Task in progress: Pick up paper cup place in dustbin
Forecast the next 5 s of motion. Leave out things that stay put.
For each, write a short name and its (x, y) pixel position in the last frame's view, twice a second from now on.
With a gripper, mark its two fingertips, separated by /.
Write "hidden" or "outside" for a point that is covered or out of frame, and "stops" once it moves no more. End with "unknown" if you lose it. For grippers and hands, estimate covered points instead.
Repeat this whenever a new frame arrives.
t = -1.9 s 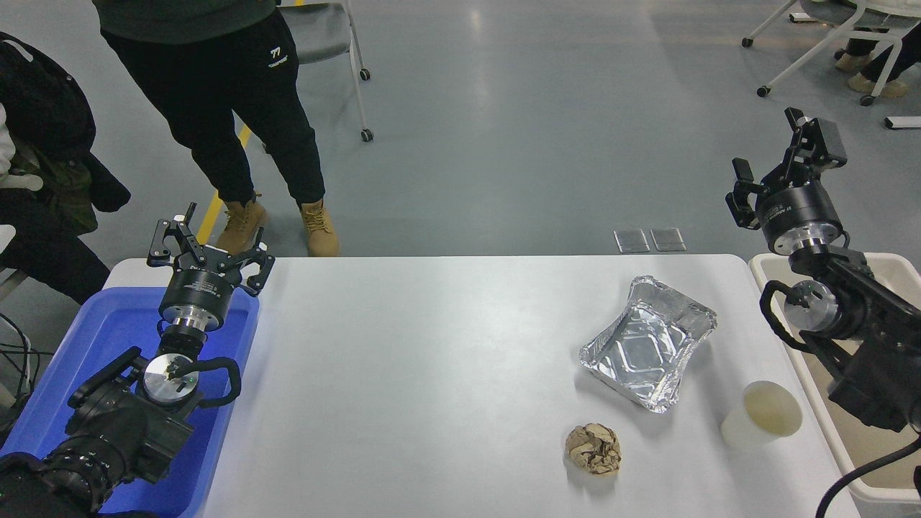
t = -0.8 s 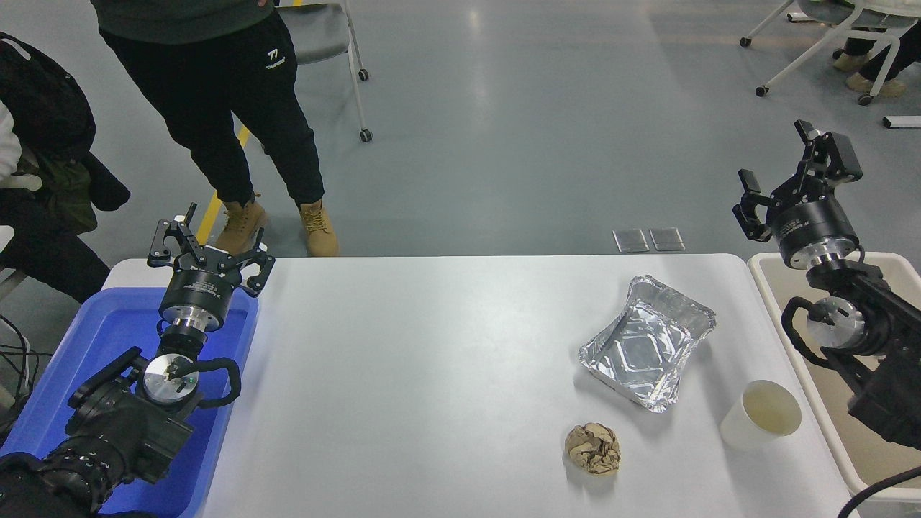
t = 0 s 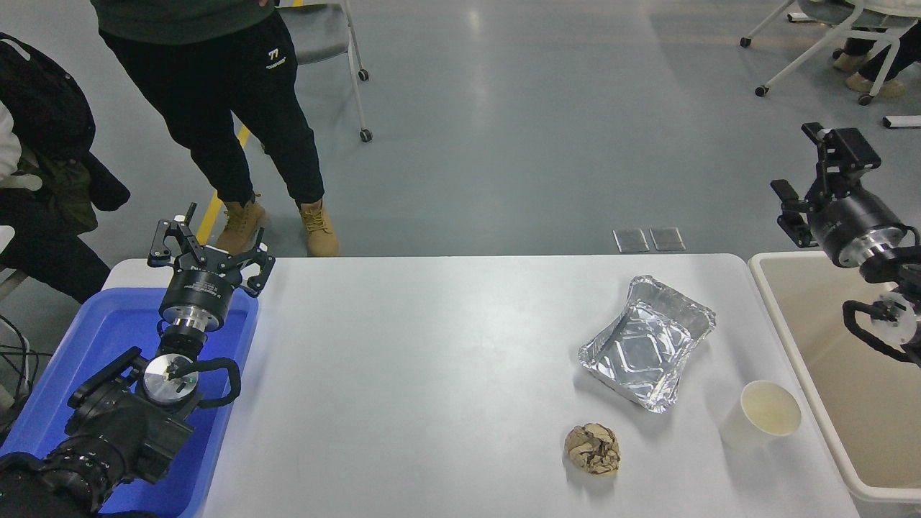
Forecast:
robot's right gripper: (804, 131)/(772, 183) (734, 140)/(762, 181) (649, 226)/(706, 224) (710, 273)/(778, 270) (725, 253)/(798, 260) (750, 265)/(826, 269) (759, 292)/(832, 295) (792, 366)/(863, 380) (794, 392)/(860, 411) (768, 406)/(829, 422) (760, 420)/(791, 427)

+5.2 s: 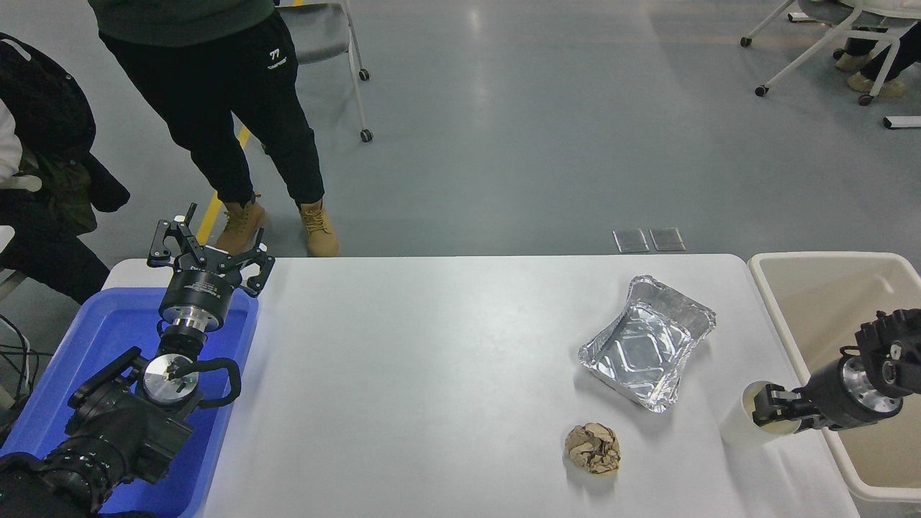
white paper cup: (761, 414) (753, 413) (757, 392) (785, 314) (807, 222) (838, 190) (890, 213) (920, 267) (905, 320) (868, 377) (842, 417)
robot's right gripper: (771, 425)/(777, 426) (771, 423)/(771, 423) (776, 400)/(776, 400) (807, 325)/(807, 325) (830, 228)/(830, 228) (850, 200)/(850, 200) outside outside outside (891, 357)/outside (884, 349)/outside

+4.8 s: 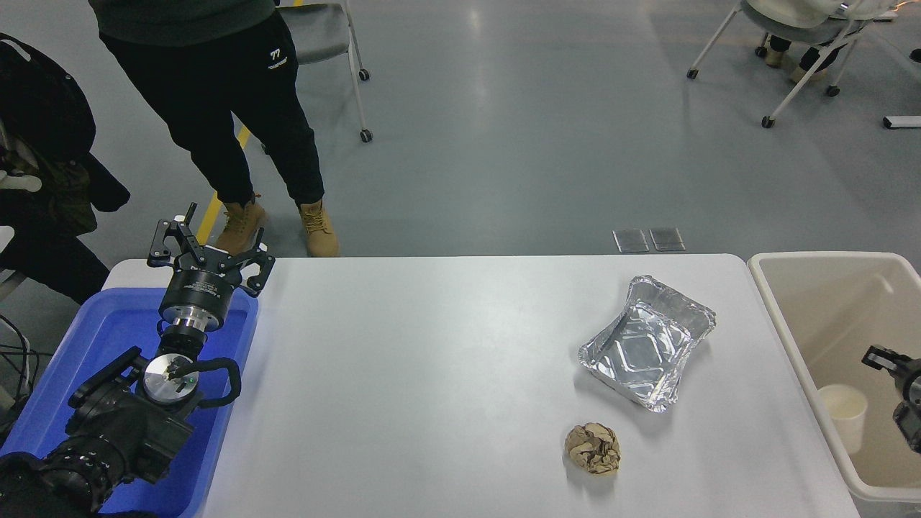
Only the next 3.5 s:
robot's right gripper: (881, 355)/outside (880, 318)/outside (838, 222)/(903, 244) (806, 176)/(876, 191) (757, 207)/(832, 215) (719, 185)/(795, 187) (703, 182)/(779, 180) (707, 236)/(781, 234)

